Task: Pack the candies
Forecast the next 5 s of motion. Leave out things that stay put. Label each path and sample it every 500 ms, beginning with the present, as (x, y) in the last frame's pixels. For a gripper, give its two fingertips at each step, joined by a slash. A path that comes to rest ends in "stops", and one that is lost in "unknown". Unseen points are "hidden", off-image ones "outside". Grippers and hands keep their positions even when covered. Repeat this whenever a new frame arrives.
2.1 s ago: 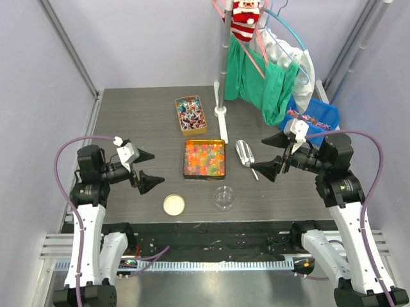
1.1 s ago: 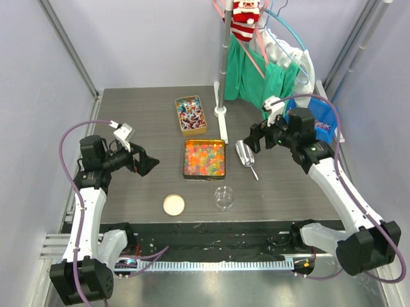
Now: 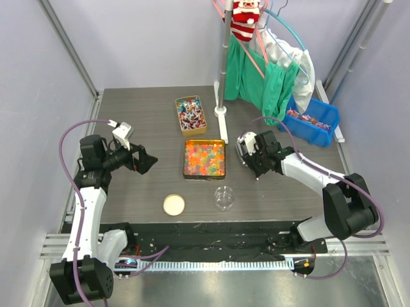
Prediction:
silver metal scoop: (246, 157) (242, 156) (239, 154) (221, 143) (209, 148) (202, 157) (203, 154) (202, 152) (200, 152) (199, 157) (200, 162)
robot's left gripper: (140, 148)/(157, 158) (140, 147)/(157, 158) (140, 147)/(157, 158) (147, 130)/(162, 146) (175, 131)/(183, 147) (185, 138)/(193, 153) (188, 145)/(191, 151) (188, 145)/(192, 153) (190, 149)/(190, 150) (191, 155)/(191, 157) (191, 161)/(191, 162)
robot's right gripper: (253, 172)/(261, 165) (251, 176)/(258, 171) (253, 174)/(254, 174) (240, 152)/(241, 151) (228, 155)/(228, 154) (223, 159)/(223, 158) (222, 157)/(223, 156) (219, 153)/(220, 152) (216, 155)/(216, 154) (213, 169)/(216, 155) (213, 173)/(215, 162)

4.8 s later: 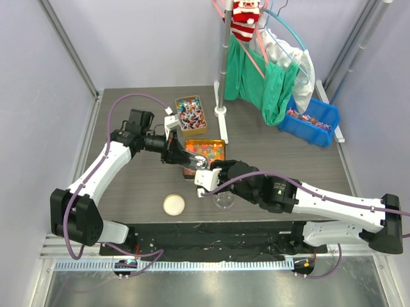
silver metal scoop: (200, 162) (200, 162) (199, 162) (199, 163) (205, 157) (223, 136) (228, 128) (231, 124) (231, 124) (231, 126) (223, 152)
square tin of colourful gummies: (204, 159) (204, 159) (204, 159) (204, 159) (204, 159) (204, 159) (204, 159) (207, 159) (220, 161) (235, 162) (236, 162)
robot's left gripper: (191, 160)/(191, 162) (191, 161)/(192, 162) (191, 159)/(191, 161) (191, 158)/(191, 161) (185, 146)/(190, 158) (166, 138)/(182, 149) (169, 148)/(169, 148) (182, 160)/(182, 160) (198, 161)/(198, 161) (213, 158)/(213, 159) (199, 143)/(199, 143)
robot's right gripper: (214, 172)/(216, 160) (210, 169)/(212, 161) (207, 166)/(208, 163) (207, 164)/(208, 162) (211, 163)/(212, 161) (233, 143)/(234, 141) (238, 136)/(240, 134) (242, 131)/(243, 130) (242, 132)/(243, 131) (242, 132)/(243, 131) (231, 155)/(232, 153)

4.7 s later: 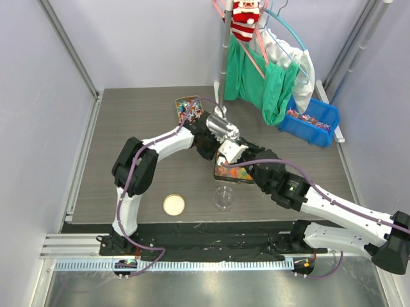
silver metal scoop: (227, 132) (220, 167) (212, 197) (206, 195) (196, 184) (191, 168) (192, 159) (194, 154) (197, 154) (201, 153) (202, 152)
clear round jar: (224, 198) (224, 198) (223, 197) (215, 195) (201, 188) (197, 184) stops
robot's left gripper: (211, 158)/(212, 158) (186, 134)/(186, 134) (159, 134)/(159, 134) (156, 139)/(156, 139) (157, 140)/(157, 140) (161, 139)/(162, 139) (177, 139)/(177, 139) (185, 151)/(186, 152) (187, 155)/(187, 155) (173, 136)/(177, 139) (172, 133)/(185, 141)
robot's right gripper: (238, 139)/(239, 138) (229, 167)/(230, 165) (229, 198)/(229, 196) (221, 197)/(221, 195) (213, 187)/(213, 185) (208, 173)/(208, 172) (207, 164)/(208, 163) (207, 158)/(208, 156) (208, 159)/(209, 158) (211, 158)/(211, 156) (212, 156)/(213, 154)

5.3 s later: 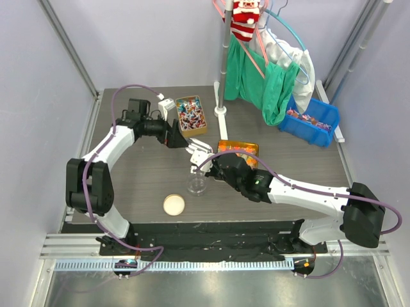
silver metal scoop: (202, 151) (202, 151) (200, 152) (199, 153) (199, 153) (198, 153) (198, 153) (201, 151) (206, 146) stops
robot's left gripper: (179, 137)/(189, 145) (189, 144)/(193, 149) (192, 147)/(192, 148) (192, 149)/(192, 150) (192, 149)/(192, 150) (191, 149)/(191, 149) (190, 150)/(189, 154) (184, 140)/(191, 150) (172, 127)/(186, 135) (171, 126)/(186, 134) (178, 123)/(190, 132)
robot's right gripper: (212, 156)/(213, 154) (211, 157)/(211, 155) (208, 159)/(209, 157) (207, 163)/(210, 155) (208, 163)/(211, 156) (210, 158)/(211, 157) (210, 158)/(210, 157) (212, 155)/(212, 154) (218, 151)/(219, 149) stops

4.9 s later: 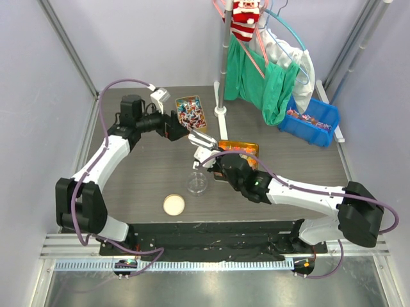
silver metal scoop: (207, 143) (208, 147) (209, 143) (214, 136) (214, 136) (214, 137) (214, 138) (213, 139) (211, 141) (210, 142) (210, 145)
yellow tin of lollipops: (191, 116) (191, 116) (191, 116) (190, 116) (189, 116) (187, 117) (183, 119) (176, 127) (169, 139) (167, 143) (167, 143)
robot's left gripper: (177, 122)/(190, 131) (182, 130)/(196, 139) (165, 119)/(183, 125) (151, 112)/(171, 114) (162, 109)/(182, 111) (166, 116)/(178, 118) (168, 121)/(171, 122) (156, 129)/(156, 129) (151, 146)/(155, 145) (145, 119)/(162, 121) (154, 101)/(164, 117)
robot's right gripper: (218, 149)/(218, 148) (218, 153)/(218, 151) (220, 148)/(220, 147) (224, 142)/(225, 141) (225, 142)/(226, 141) (225, 143)/(226, 142) (225, 143)/(225, 142) (223, 145)/(223, 144) (221, 146)/(222, 145) (221, 146)/(222, 145) (221, 149)/(221, 148)

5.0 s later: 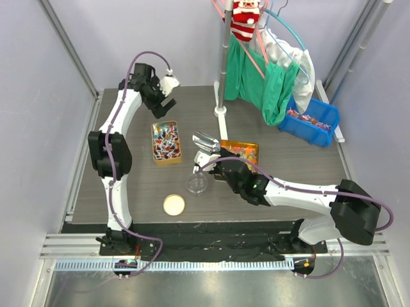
silver metal scoop: (210, 145) (210, 145) (210, 146) (209, 146) (209, 146) (208, 148) (191, 135) hidden hidden hidden hidden
yellow tin of lollipops: (167, 143) (166, 142) (166, 142) (168, 142) (168, 151) (168, 150) (173, 148) (179, 147) (180, 144) (178, 141) (174, 144)
robot's left gripper: (153, 99)/(165, 115) (153, 114)/(160, 131) (155, 120)/(159, 129) (154, 129)/(154, 130) (148, 141)/(149, 142) (148, 142)/(149, 143) (153, 144)/(153, 144) (160, 143)/(161, 143) (162, 145)/(163, 145) (165, 149)/(165, 149) (158, 152)/(158, 152)
robot's right gripper: (221, 149)/(221, 148) (221, 149)/(221, 148) (221, 149)/(221, 148) (220, 150)/(221, 149) (220, 150)/(220, 149) (220, 151)/(220, 150) (203, 140)/(203, 139) (204, 137)/(204, 135) (213, 117)/(214, 115) (206, 124)/(207, 123) (199, 129)/(199, 128)

